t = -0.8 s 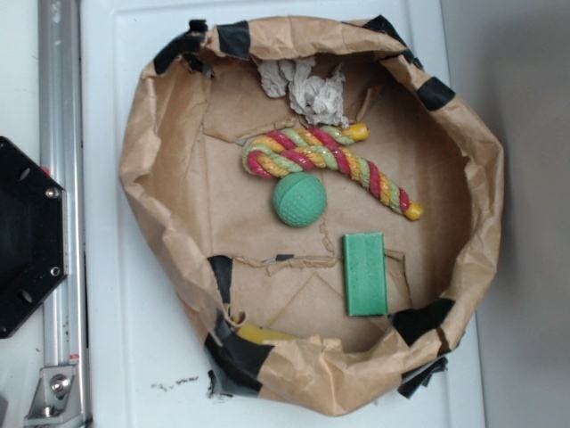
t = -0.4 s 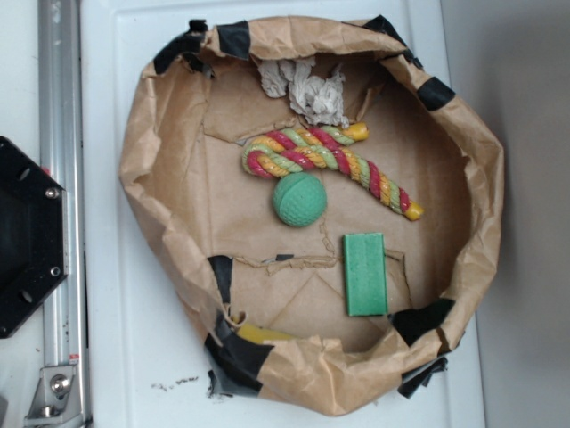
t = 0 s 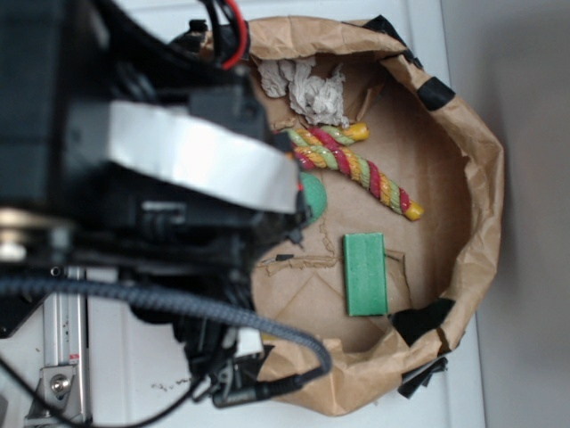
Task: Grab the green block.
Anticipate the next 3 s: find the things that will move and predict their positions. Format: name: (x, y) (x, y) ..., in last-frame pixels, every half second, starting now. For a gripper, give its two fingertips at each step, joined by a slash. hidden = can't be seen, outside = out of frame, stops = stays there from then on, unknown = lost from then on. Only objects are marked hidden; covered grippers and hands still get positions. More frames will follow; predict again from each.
green block: (365, 275) (365, 275) (365, 275) (364, 281) (365, 289) hidden hidden
green ball: (299, 199) hidden hidden hidden hidden hidden (334, 192)
black robot gripper: (227, 160)/(218, 276) (272, 183)/(263, 288) (314, 201)/(305, 296) (354, 218)/(345, 301) (383, 236)/(374, 303) (379, 252)/(367, 305) (343, 217)/(330, 266)

